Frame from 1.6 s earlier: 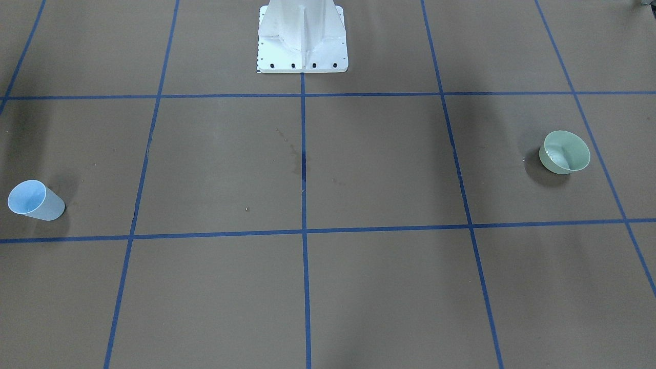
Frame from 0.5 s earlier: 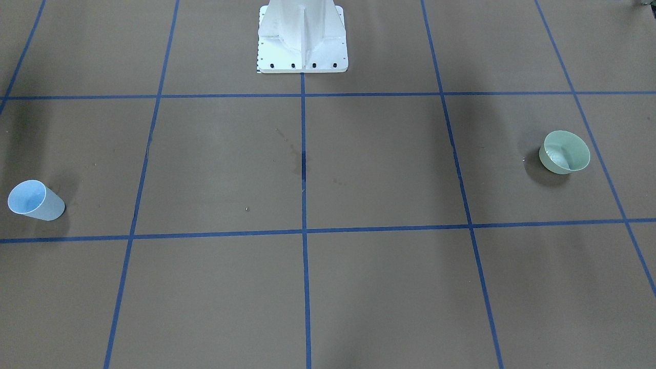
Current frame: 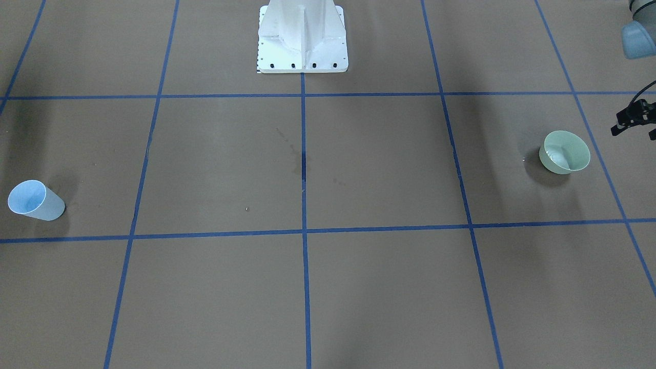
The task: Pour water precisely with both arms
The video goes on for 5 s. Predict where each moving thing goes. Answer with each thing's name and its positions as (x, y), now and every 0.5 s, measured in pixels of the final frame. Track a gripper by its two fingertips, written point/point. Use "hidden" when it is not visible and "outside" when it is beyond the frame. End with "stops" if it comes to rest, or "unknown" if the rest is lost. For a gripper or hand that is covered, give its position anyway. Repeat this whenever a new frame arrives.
pale green bowl: (564, 153) (564, 153) (564, 153) (564, 153) (559, 159) (487, 158) (408, 155) (349, 154) (315, 156) (299, 158) (300, 160)
robot's left gripper: (652, 138)/(617, 133) (628, 147)/(597, 144) (608, 154)/(578, 152) (599, 155)/(573, 153) (581, 159)/(578, 159) (537, 161)/(536, 161) (413, 156)/(412, 156) (331, 151)/(331, 151) (322, 153)/(321, 153) (323, 155)/(322, 156) (335, 153)/(310, 154)

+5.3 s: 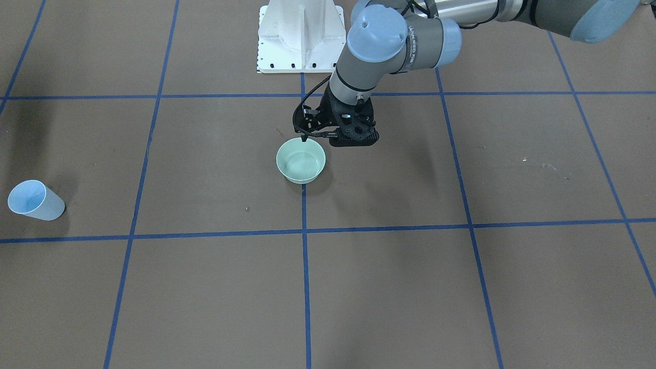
robot's left gripper: (342, 138)/(305, 139) (348, 131)/(310, 133) (357, 141)/(319, 143) stops
robot's right gripper: outside outside (32, 166)/outside (30, 161)/outside (43, 164)/(6, 185) (50, 167)/(14, 188) (53, 177)/(16, 197) (57, 185)/(21, 206) (62, 191)/(25, 211) (63, 196)/(27, 217) (63, 199)/(28, 219)

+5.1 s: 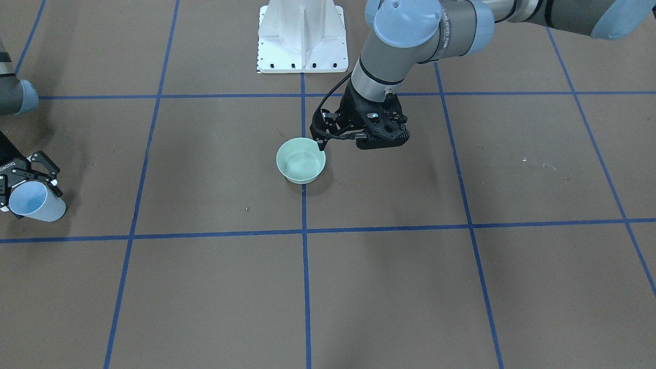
light blue cup: (37, 201) (58, 202) (80, 202) (113, 195) (182, 165) (250, 135) (269, 134) (273, 137) stops
robot's left gripper: (361, 144)/(323, 147) (362, 143)/(323, 146) (381, 147)/(341, 151) (487, 160)/(448, 160) (561, 165)/(522, 163) (580, 169)/(540, 166) (586, 169)/(546, 167) stops
robot's right gripper: (63, 199)/(28, 219) (64, 201)/(34, 218) (85, 204)/(57, 220) (137, 201)/(107, 218) (229, 155)/(203, 170) (273, 131)/(251, 144) (278, 132)/(260, 145) (279, 136)/(263, 150) (282, 136)/(269, 150) (278, 135)/(266, 149) (274, 134)/(262, 148)

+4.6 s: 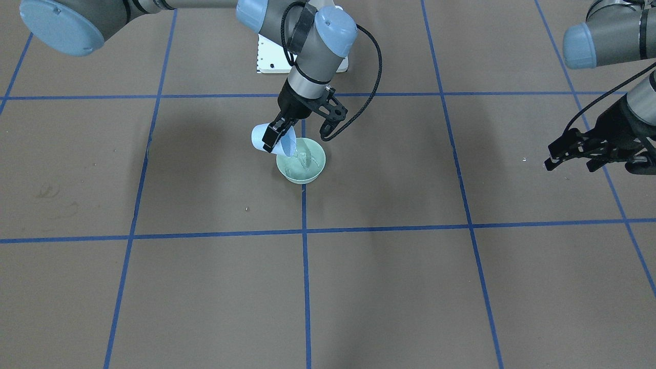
light blue cup: (275, 139) (272, 138) (256, 139) (214, 144) (172, 150) (104, 161) (57, 170) (43, 175) (38, 176) stops
robot's right gripper: (276, 134)/(264, 148) (274, 134)/(263, 147) (279, 134)/(265, 147) (275, 136)/(256, 150) (212, 146)/(185, 161) (124, 163)/(94, 178) (79, 175)/(52, 190) (64, 177)/(39, 193) (54, 177)/(28, 193) (57, 176)/(31, 192) (59, 174)/(33, 192)

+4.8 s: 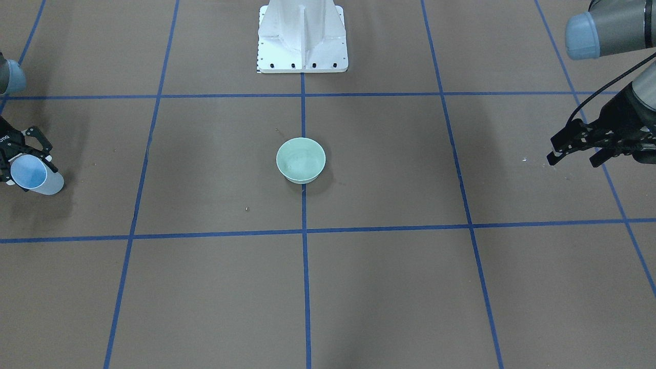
pale green bowl: (300, 161) (300, 161) (300, 161) (300, 161) (300, 161) (300, 161) (300, 161) (301, 161) (302, 161) (303, 161) (330, 162)
robot's left gripper: (591, 164)/(550, 162) (591, 164)/(550, 161) (590, 164)/(550, 161) (590, 164)/(550, 161) (580, 162)/(541, 161) (480, 150)/(443, 151) (388, 139)/(353, 140) (354, 147)/(320, 149) (345, 158)/(314, 159) (333, 160)/(321, 160) (324, 160)/(323, 160)
robot's right gripper: (59, 175)/(34, 192) (60, 172)/(29, 192) (60, 168)/(25, 191) (53, 158)/(18, 181) (39, 143)/(4, 165) (14, 132)/outside outside outside outside outside outside

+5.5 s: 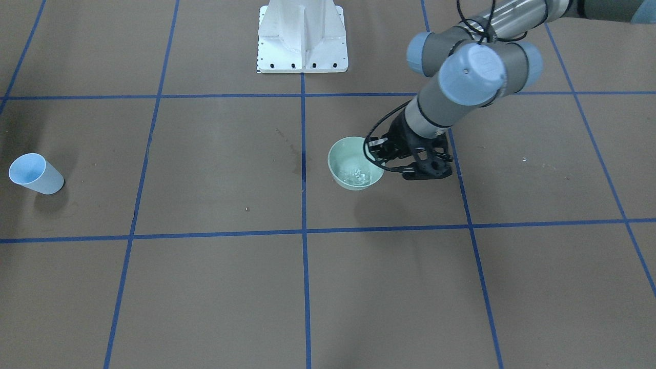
pale green bowl: (356, 163) (446, 160) (528, 157) (535, 160) (541, 163) (546, 165) stops
robot's left gripper: (378, 162)/(377, 162) (498, 160)/(498, 159) (556, 160)/(556, 160) (567, 162)/(566, 162) (581, 162)/(565, 162) (622, 160)/(588, 156) outside/(655, 144) outside outside outside outside

